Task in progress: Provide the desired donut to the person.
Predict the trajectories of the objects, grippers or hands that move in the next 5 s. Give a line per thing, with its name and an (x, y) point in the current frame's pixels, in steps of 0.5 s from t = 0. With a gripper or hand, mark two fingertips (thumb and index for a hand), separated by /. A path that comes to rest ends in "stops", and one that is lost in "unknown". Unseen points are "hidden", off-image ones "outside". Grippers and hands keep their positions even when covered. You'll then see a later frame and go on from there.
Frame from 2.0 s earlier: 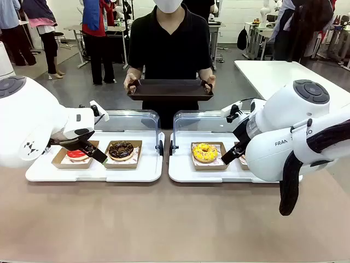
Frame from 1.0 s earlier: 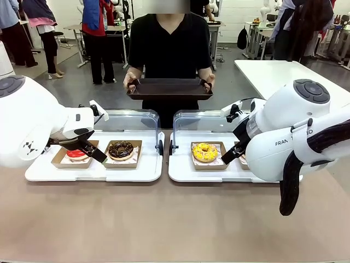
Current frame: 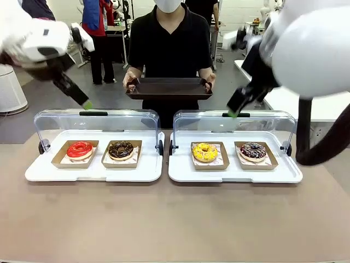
dark serving tray with handles: (170, 88) (170, 87) (173, 86) (178, 86) (181, 84) (180, 82) (179, 80) (178, 81) (174, 82) (168, 82) (167, 83)
hand on the left: (135, 78)/(128, 89) (136, 76)/(129, 88) (138, 76)/(131, 87) (145, 75)/(137, 87) (147, 73)/(140, 85) (141, 69)/(134, 81) (133, 66)/(126, 80) (126, 73)/(122, 89) (122, 78)/(119, 97) (121, 83)/(118, 102) (121, 85)/(119, 104)
hand on the right: (207, 81)/(210, 90) (208, 79)/(212, 89) (211, 78)/(214, 88) (216, 78)/(220, 88) (215, 76)/(221, 86) (214, 74)/(220, 85) (213, 73)/(218, 84) (212, 73)/(217, 83) (209, 73)/(214, 83) (204, 72)/(209, 83) (202, 73)/(208, 84)
robot's left gripper: (90, 110)/(73, 94) (84, 94)/(67, 78) (77, 88)/(68, 80) (27, 73)/(42, 74) (2, 70)/(21, 66) outside/(13, 62) outside/(10, 62) outside/(10, 62) outside/(10, 62) outside/(10, 62) (18, 84)/(36, 74)
robot's right gripper: (254, 105)/(231, 119) (266, 81)/(239, 96) (268, 80)/(256, 80) (315, 70)/(338, 51) (335, 75)/(349, 67) (343, 71)/outside (343, 76)/outside stops

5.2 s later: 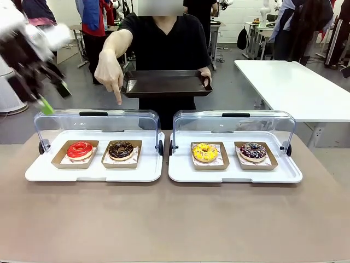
dark serving tray with handles: (167, 84) (168, 84) (171, 82) (172, 81) (173, 81) stops
hand on the left: (121, 85)/(120, 105) (123, 87)/(121, 106) (124, 88)/(120, 107) (126, 88)/(122, 106) (127, 89)/(123, 108) (128, 91)/(124, 110) (128, 93)/(124, 111) (128, 93)/(124, 111) (129, 91)/(125, 110) stops
hand on the right: (201, 74)/(207, 85) (204, 74)/(209, 85) (207, 73)/(212, 84) stops
robot's left gripper: (47, 108)/(64, 94) (71, 160)/(88, 140) (73, 165)/(88, 146) (75, 167)/(91, 149) (90, 180)/(105, 162) (93, 176)/(105, 158) (98, 175)/(109, 157) (99, 176)/(108, 159) (100, 177)/(108, 161) (104, 174)/(109, 163) (106, 171)/(107, 168)

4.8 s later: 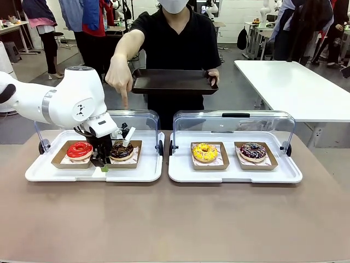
chocolate donut in brown paper box: (121, 153) (121, 155) (111, 134) (102, 112) (96, 85) (97, 84) (97, 84) (98, 82) (118, 79) (131, 82) (132, 90)
dark serving tray with handles: (175, 82) (174, 82) (174, 83) (174, 83) (174, 84) (171, 84) (165, 93) (163, 96) stops
hand on the left: (130, 90)/(126, 109) (127, 88)/(122, 105) (131, 84)/(125, 98) (134, 80)/(127, 92) (137, 76)/(130, 85) (131, 75)/(121, 84) (119, 78)/(111, 93) (118, 81)/(110, 96) (116, 83)/(109, 98) stops
hand on the right: (209, 73)/(214, 84) (209, 74)/(214, 85) (210, 75)/(215, 86) (210, 75)/(215, 86) (211, 75)/(216, 87) (210, 73)/(216, 87) (209, 82)/(218, 96) (210, 85)/(218, 99) (210, 86)/(217, 100) stops
robot's left gripper: (107, 169)/(107, 169) (107, 169)/(107, 169) (104, 165)/(104, 165) (71, 148)/(71, 148) (71, 95)/(71, 95) (72, 90)/(72, 90) (72, 90)/(72, 89) (72, 90)/(72, 89) (97, 74)/(97, 74) (118, 89)/(118, 89) (116, 95)/(117, 95)

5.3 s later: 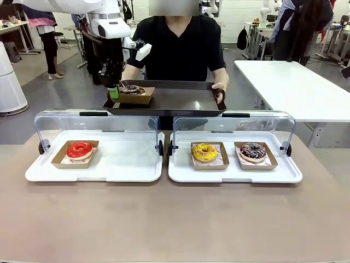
chocolate donut in brown paper box: (132, 95) (131, 96) (131, 95) (130, 94) (133, 87) (140, 81) (146, 85) stops
dark serving tray with handles: (165, 99) (165, 98) (164, 97) (163, 96) (165, 90) (169, 84) (172, 87) stops
hand on the left: (120, 85)/(112, 99) (119, 84)/(111, 98) (118, 84)/(111, 97) (116, 83)/(109, 95) (119, 79)/(112, 89) (128, 75)/(121, 85) (133, 78)/(128, 87) (134, 79)/(129, 89) stops
hand on the right: (212, 87)/(220, 101) (211, 86)/(219, 100) (209, 85)/(217, 99) (208, 84)/(216, 98) (209, 80)/(217, 92) (209, 77)/(217, 87) (208, 80)/(214, 89) (206, 82)/(212, 91) (207, 82)/(212, 91) (209, 82)/(213, 91) (213, 59)/(214, 68)
robot's left gripper: (113, 100)/(119, 92) (112, 97)/(121, 86) (111, 97)/(121, 85) (106, 92)/(117, 81) (29, 112)/(50, 95) (25, 126)/(42, 109) (24, 126)/(42, 109) (21, 109)/(39, 96) outside outside/(6, 99) outside/(6, 100)

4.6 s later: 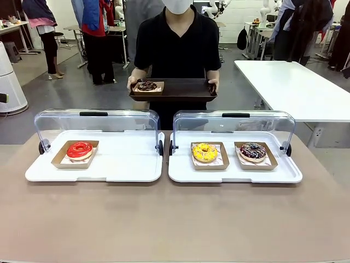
chocolate donut in brown paper box: (148, 88) (146, 87) (145, 86) (143, 84) (140, 85) (138, 86) (138, 87) (140, 86) (143, 86) stops
dark serving tray with handles: (173, 90) (171, 89) (170, 87) (168, 86) (165, 86) (162, 88) (162, 88) (164, 88) (168, 87) stops
hand on the left: (135, 81)/(130, 90) (134, 80)/(128, 90) (132, 80)/(127, 89) (131, 79)/(126, 89) (128, 80)/(123, 90) (124, 81)/(119, 91) (124, 81)/(119, 91) (126, 81)/(122, 91) (130, 80)/(125, 90) stops
hand on the right: (209, 82)/(214, 91) (214, 54)/(215, 62) (202, 64)/(204, 71) (201, 84)/(203, 102) (200, 87)/(201, 107) (198, 87)/(200, 108) (198, 87)/(200, 107) (200, 86)/(202, 106) stops
robot's right gripper: (345, 74)/outside (345, 74)/outside (345, 74)/outside (345, 74)/outside (345, 74)/outside (302, 77)/(315, 85) (255, 100)/(260, 117) (253, 112)/(257, 129) (250, 112)/(254, 129) (231, 125)/(235, 145) (217, 145)/(219, 165)

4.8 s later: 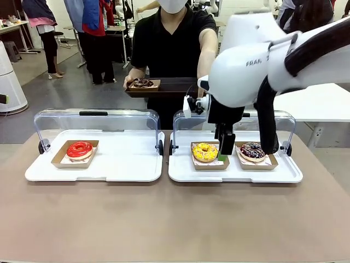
yellow donut in brown paper box: (209, 155) (209, 155) (209, 155) (209, 155) (209, 155) (209, 155) (209, 155) (209, 155) (209, 156) (210, 158) (216, 145)
hand on the right: (199, 84)/(201, 104) (200, 84)/(201, 104) (200, 84)/(202, 104) (201, 84)/(202, 104) (201, 84)/(202, 105) (201, 85)/(203, 105) (201, 85)/(203, 105) (198, 83)/(200, 99) (200, 78)/(202, 87) (207, 75)/(211, 82) (209, 81)/(213, 91)
robot's right gripper: (219, 139)/(221, 159) (218, 154)/(221, 173) (218, 153)/(221, 172) (219, 158)/(222, 176) (220, 164)/(224, 181) (221, 161)/(224, 177) (220, 162)/(223, 176) (220, 165)/(222, 174) (220, 169)/(221, 171) (219, 169)/(220, 169) (227, 159)/(227, 159)

